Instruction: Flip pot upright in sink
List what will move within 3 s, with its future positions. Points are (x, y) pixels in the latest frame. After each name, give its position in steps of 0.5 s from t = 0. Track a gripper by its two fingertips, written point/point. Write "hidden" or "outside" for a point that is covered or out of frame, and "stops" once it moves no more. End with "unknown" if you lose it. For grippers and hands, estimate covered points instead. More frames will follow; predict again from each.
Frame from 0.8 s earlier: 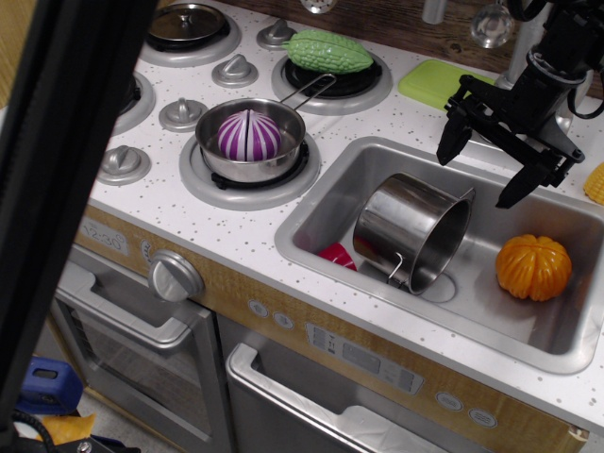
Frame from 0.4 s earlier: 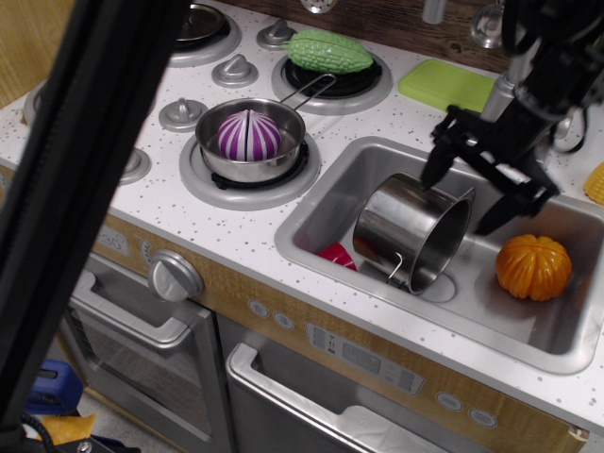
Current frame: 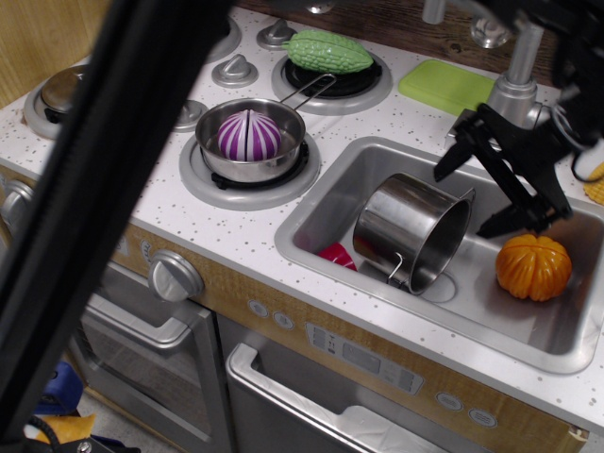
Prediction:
steel pot: (412, 233) (412, 233) (410, 232) (405, 230) (395, 224) (415, 231) (428, 235)
black robot gripper: (436, 179)/(478, 234) (420, 186)/(451, 243) (406, 189)/(429, 239) (395, 184)/(415, 216) (375, 174)/(394, 192) (379, 190)/(398, 201) (382, 199)/(400, 207)

